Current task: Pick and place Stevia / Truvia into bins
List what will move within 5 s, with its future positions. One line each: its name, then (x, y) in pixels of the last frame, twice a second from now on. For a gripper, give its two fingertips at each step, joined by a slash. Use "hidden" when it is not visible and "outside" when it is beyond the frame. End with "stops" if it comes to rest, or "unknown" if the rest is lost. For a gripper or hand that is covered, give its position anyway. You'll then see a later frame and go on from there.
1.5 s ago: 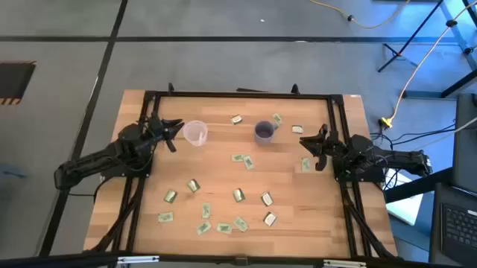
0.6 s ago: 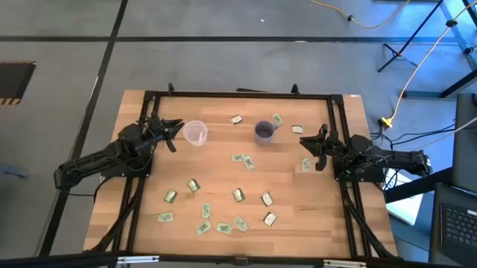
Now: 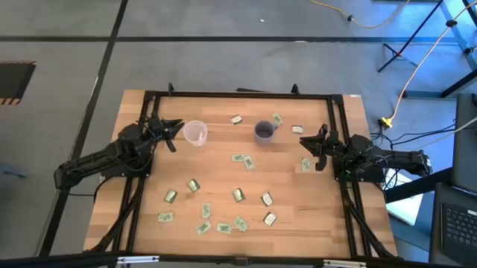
robot's left gripper: (183, 121)/(185, 123) (183, 121)/(185, 123) (183, 121)/(185, 123) (183, 121)/(185, 123) (183, 120)/(184, 123) (188, 129)/(189, 136) (188, 129)/(189, 136) (188, 132)/(189, 138) (191, 141)/(191, 148) (200, 148)/(199, 156) (207, 165)/(206, 172)

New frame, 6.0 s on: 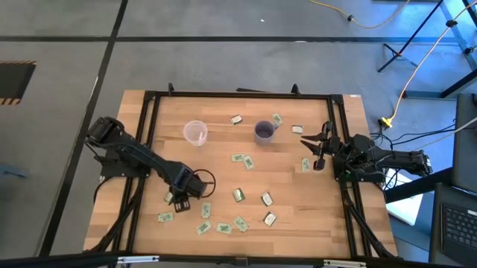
robot's left gripper: (178, 192)/(180, 198) (170, 188)/(172, 192) (171, 188)/(173, 194) (176, 191)/(178, 196) (171, 191)/(173, 196) (172, 192)/(173, 195) (174, 194)/(174, 194) (188, 193)/(188, 194) (206, 146)/(206, 146) (200, 129)/(200, 129) (199, 130)/(199, 130)

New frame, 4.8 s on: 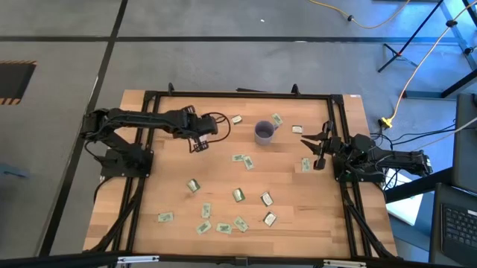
robot's left gripper: (199, 128)/(199, 128) (198, 130)/(198, 131) (198, 132)/(198, 132) (194, 128)/(195, 131) (198, 144)/(199, 148) (201, 169)/(200, 175) (198, 184)/(197, 187) (201, 186)/(200, 188) (199, 187)/(199, 191) stops

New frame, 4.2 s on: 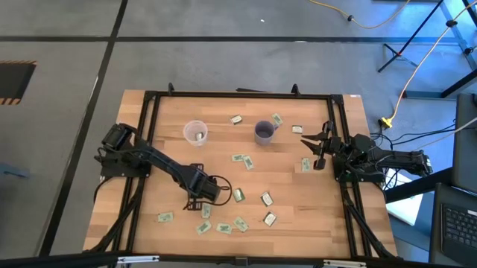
robot's left gripper: (198, 187)/(198, 191) (196, 188)/(196, 190) (197, 188)/(197, 189) (198, 186)/(198, 186) (203, 184)/(203, 184) (209, 150)/(209, 150) (204, 132)/(204, 133) (198, 127)/(198, 127) (199, 133)/(199, 133) (199, 130)/(200, 133) (209, 148)/(209, 152)

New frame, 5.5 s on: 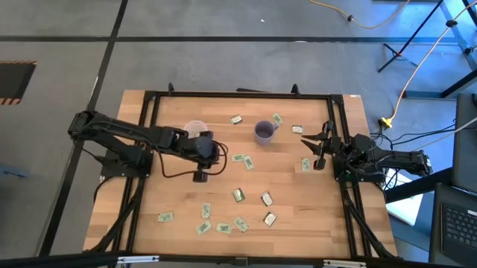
light green sweetener packet: (238, 158) (238, 158) (238, 158) (238, 158) (238, 158) (238, 158) (230, 151) hidden (201, 136) (200, 136) (197, 136)
robot's left gripper: (218, 160)/(218, 163) (231, 149)/(231, 154) (235, 151)/(235, 155) (234, 153)/(234, 157) (234, 157)/(234, 161) (233, 160)/(233, 160) (226, 152)/(226, 152) (206, 130)/(206, 130) (194, 131)/(195, 131) stops

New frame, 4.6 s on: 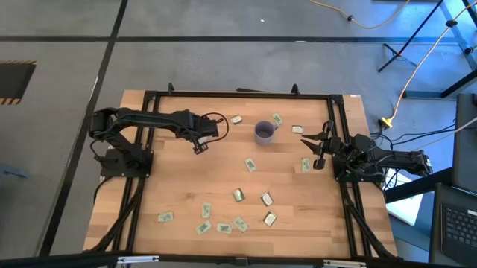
white and green sweetener packet: (236, 119) (236, 119) (236, 119) (236, 119) (236, 119) (236, 119) (236, 119) (236, 119) (236, 119) (236, 118) (221, 121)
robot's left gripper: (194, 132)/(194, 132) (191, 131)/(193, 134) (204, 124)/(205, 127) (230, 118)/(231, 122) (233, 120)/(235, 124) (235, 121)/(236, 125) (233, 121)/(235, 125) (233, 123)/(234, 125) (234, 124)/(234, 124) (234, 119)/(234, 119) (218, 125)/(218, 125)

